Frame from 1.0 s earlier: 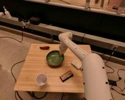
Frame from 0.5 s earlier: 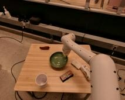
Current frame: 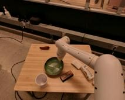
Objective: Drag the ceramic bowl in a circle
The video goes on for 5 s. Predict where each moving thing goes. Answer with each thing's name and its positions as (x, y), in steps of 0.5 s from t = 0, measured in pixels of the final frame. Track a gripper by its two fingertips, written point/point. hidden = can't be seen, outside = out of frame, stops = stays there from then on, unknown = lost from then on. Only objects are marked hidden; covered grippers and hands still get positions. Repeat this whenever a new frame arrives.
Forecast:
green ceramic bowl: (54, 67) (50, 65) (51, 60) (55, 59) (57, 64) (57, 67) (51, 65) (50, 61) (53, 56) (56, 64) (52, 68)
robot's right gripper: (61, 61)/(61, 62) (56, 59)/(55, 59) (58, 55)/(57, 55) (67, 54)/(67, 55) (69, 58)/(69, 59) (64, 62)/(63, 62) (57, 60)/(57, 60) (58, 57)/(58, 57) (62, 55)/(62, 55) (67, 62)/(67, 63) (60, 63)/(60, 64)

